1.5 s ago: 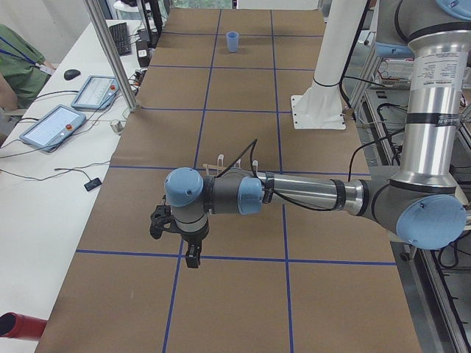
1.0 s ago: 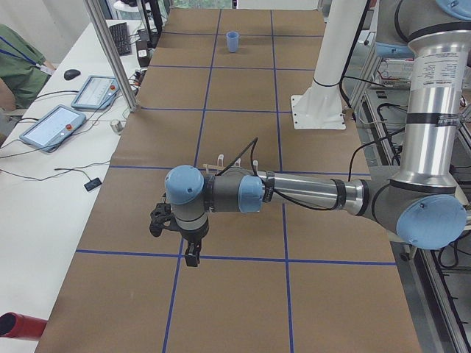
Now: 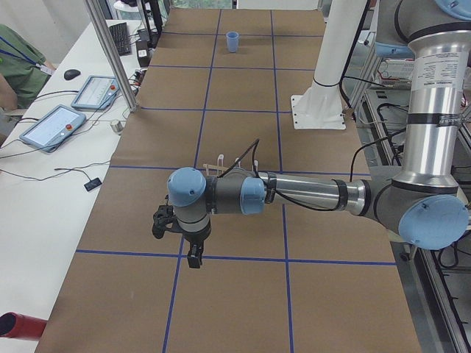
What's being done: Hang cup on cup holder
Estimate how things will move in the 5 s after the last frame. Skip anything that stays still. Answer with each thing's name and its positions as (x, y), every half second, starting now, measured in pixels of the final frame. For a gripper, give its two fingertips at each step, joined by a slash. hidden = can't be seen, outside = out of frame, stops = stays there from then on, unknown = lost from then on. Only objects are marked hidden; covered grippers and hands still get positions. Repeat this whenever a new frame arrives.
light blue cup: (233, 42) (233, 42) (233, 42) (233, 42) (233, 42) (233, 42) (233, 42) (230, 41) (227, 39) (216, 35) (210, 32)
robot's left gripper: (199, 263)/(204, 236) (195, 258)/(201, 231) (196, 260)/(203, 233) (199, 264)/(205, 237) (199, 264)/(205, 237) (199, 264)/(206, 237) (199, 264)/(206, 237) (199, 263)/(206, 236) (198, 256)/(204, 229) (179, 235)/(190, 211) (161, 192)/(173, 170)
robot's right gripper: (235, 6)/outside (226, 4)/outside (227, 14)/(225, 9) (232, 24)/(228, 20) (233, 30)/(229, 25) (233, 35)/(229, 30) (233, 37)/(229, 32) (232, 38)/(231, 36) (228, 35)/(228, 34) (216, 29)/(216, 29) (208, 29)/(208, 29)

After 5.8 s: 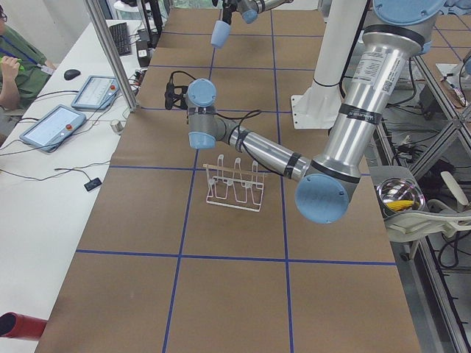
light blue cup: (220, 34) (227, 28) (235, 22) (241, 18) (244, 19) (246, 20) stops
robot's left gripper: (188, 118)/(191, 97) (212, 82)/(210, 61) (228, 56)/(222, 36) (232, 44)/(223, 24) (238, 41)/(228, 23) (239, 40)/(230, 22) (243, 37)/(233, 19) (244, 37)/(235, 19) (247, 39)/(238, 21) stops
robot's right gripper: (224, 34)/(224, 35) (233, 28)/(233, 28) (239, 24)/(239, 25) (243, 26)/(243, 27) (246, 26)/(246, 27) stops

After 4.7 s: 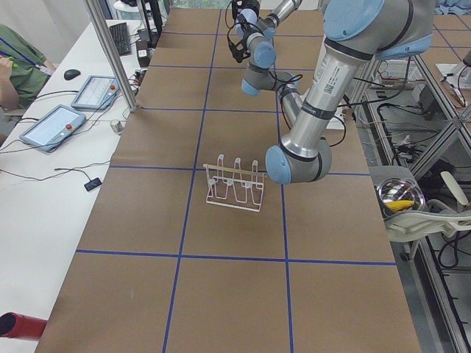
light blue cup: (247, 21) (247, 21) (247, 21) (247, 19) (247, 18) hidden hidden hidden (195, 120) (200, 132) (207, 143)
robot's left gripper: (249, 37)/(241, 19) (249, 37)/(241, 20) (250, 35)/(243, 21) (253, 34)/(247, 20) (245, 36)/(239, 21) (224, 50)/(218, 34) (199, 75)/(195, 59) (184, 98)/(184, 83) (190, 116)/(193, 103) (198, 136)/(202, 123) (204, 145)/(208, 133)
robot's right gripper: (248, 29)/(248, 30) (248, 28)/(248, 29) (248, 27)/(248, 30) (247, 20)/(247, 35) (247, 19)/(247, 37) (236, 24)/(235, 39) (208, 26)/(207, 30) (206, 23)/(206, 19) (216, 18)/(214, 10) (226, 11)/(223, 3) (229, 12)/(227, 5)

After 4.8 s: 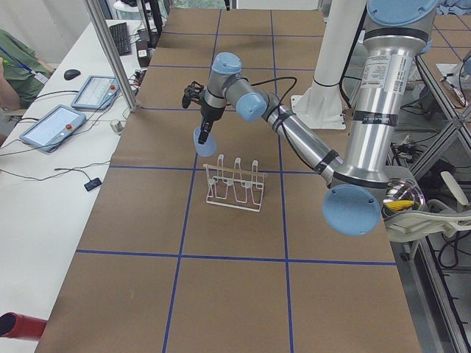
light blue cup: (205, 142) (210, 145) (215, 149) (220, 152) (222, 155) (223, 158) (223, 162) (223, 166) stops
robot's left gripper: (201, 143)/(205, 131) (208, 147)/(212, 135) (213, 151)/(217, 139) (216, 153)/(220, 142) (220, 157)/(223, 146) (221, 160)/(225, 149) (219, 161)/(224, 150) (219, 160)/(224, 146) (219, 155)/(225, 140) (204, 169)/(212, 151) (196, 201)/(200, 179)

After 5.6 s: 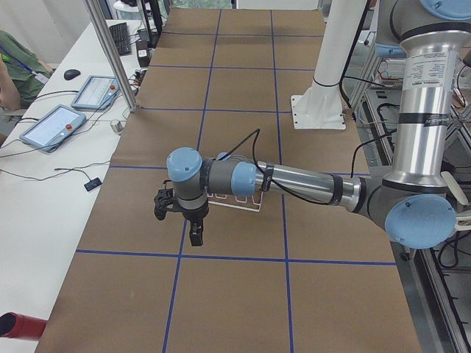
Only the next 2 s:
robot's left gripper: (199, 243)/(202, 218) (209, 261)/(211, 234) (213, 264)/(214, 238) (215, 266)/(216, 239) (217, 267)/(218, 240)

